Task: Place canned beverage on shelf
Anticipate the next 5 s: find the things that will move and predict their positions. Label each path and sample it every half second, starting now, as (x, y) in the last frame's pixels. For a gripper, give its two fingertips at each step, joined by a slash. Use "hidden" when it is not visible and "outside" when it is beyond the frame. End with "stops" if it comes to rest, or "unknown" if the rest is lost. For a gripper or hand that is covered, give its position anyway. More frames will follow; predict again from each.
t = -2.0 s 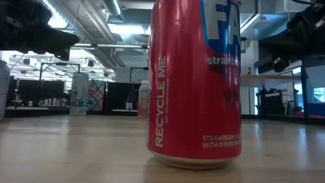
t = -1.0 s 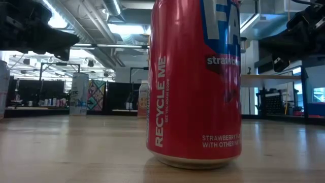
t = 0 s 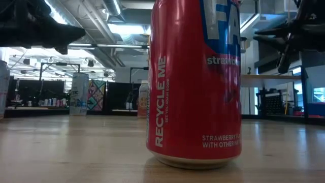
robot's left gripper: (86, 31)/(85, 31) (79, 5)/(79, 3) (94, 6)/(94, 4) (109, 7)/(109, 5) stops
robot's right gripper: (254, 36)/(253, 38) (255, 21)/(255, 24) outside/(224, 0) outside (172, 12)/(179, 20) (171, 32)/(178, 45) (172, 68)/(179, 73) (175, 86)/(180, 87) (187, 71)/(189, 72) (200, 24)/(200, 31) (227, 19)/(230, 23)

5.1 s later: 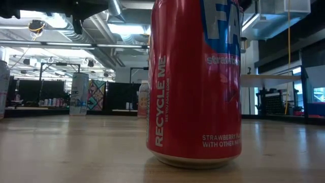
red strawberry Fanta can: (233, 28) (242, 35) (252, 39) (259, 47) (264, 56) (263, 58) stops
robot's left gripper: (109, 6)/(108, 5) (109, 6)/(108, 5) (109, 9)/(109, 7) (109, 9)/(109, 8) (109, 9)/(109, 8) (109, 9)/(109, 7) (109, 9)/(109, 8) (109, 9)/(109, 7) (108, 5)/(108, 3) outside outside
robot's right gripper: (228, 19)/(231, 23) (239, 27)/(244, 29) (247, 34)/(253, 34) (254, 37)/(260, 37) (259, 52)/(265, 52) (256, 56)/(262, 56) (254, 55)/(261, 56) (255, 44)/(263, 45) outside/(226, 14) outside outside

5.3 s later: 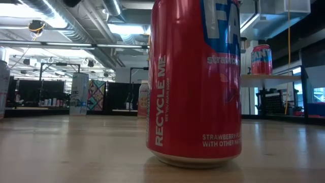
red strawberry Fanta can: (194, 78) (194, 78) (194, 78) (196, 78) (199, 77) (199, 77) (199, 77) (210, 22) (230, 1) (257, 7) (277, 30)
robot's left gripper: outside (44, 5)/outside (94, 47)/(74, 11) (148, 50)/(138, 17) (156, 66)/(157, 44) (108, 20)/outside (95, 16)/outside outside outside (121, 2)/outside (123, 9)/(124, 0)
robot's right gripper: outside outside/(228, 16) (254, 38)/(229, 59) (229, 31)/(215, 62) (249, 33)/(226, 67) outside/(184, 28) (185, 40)/(185, 65) outside/(200, 13) outside outside/(259, 3) (270, 21)/(279, 25)

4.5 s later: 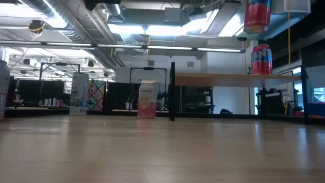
red strawberry Fanta can: (258, 7) (279, 32) (279, 51) (273, 51) (271, 56) stops
robot's left gripper: (121, 2)/outside (123, 9)/(124, 0) (123, 9)/outside (123, 9)/outside (123, 9)/outside (123, 9)/outside (124, 10)/(125, 0) (123, 13)/(125, 0) stops
robot's right gripper: outside/(260, 4) (270, 22)/(280, 26) (268, 41)/(278, 44) (265, 41)/(275, 44) (262, 50)/(272, 52) (262, 51)/(277, 53) (253, 12)/(263, 23) outside/(253, 11) outside/(316, 9) outside outside

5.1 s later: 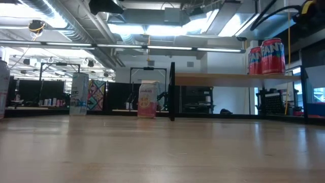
slim white Celsius can: hidden hidden hidden (276, 24) (222, 7) (228, 42) (232, 81) (227, 89) stops
robot's right gripper: outside outside outside (298, 6)/(296, 20) outside/(239, 4) (241, 32)/(236, 38) (239, 67)/(234, 70) (235, 71)/(228, 76) (232, 28)/(226, 38) (235, 39)/(233, 51) (223, 57)/(224, 62)

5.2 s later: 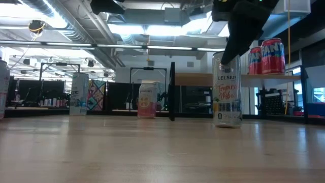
slim white Celsius can: (227, 89) (230, 73) (233, 63) (235, 54) (237, 49) (241, 55) stops
robot's left gripper: (125, 13)/(125, 2) (125, 13)/(125, 2) (126, 11)/(127, 1) (125, 13)/(127, 3) (125, 13)/(127, 4) (125, 13)/(127, 4) (125, 13)/(127, 4) (129, 6)/outside (129, 11)/(132, 1) (104, 21)/(111, 17) (90, 31)/(100, 30)
robot's right gripper: (221, 66)/(222, 69) (223, 57)/(222, 61) (214, 0)/(214, 8) (227, 17)/(227, 20) (234, 39)/(236, 41) (237, 45)/(239, 47) (238, 43)/(241, 46) (229, 8)/(233, 15) outside/(207, 5) outside/(186, 17) (181, 10)/(182, 22)

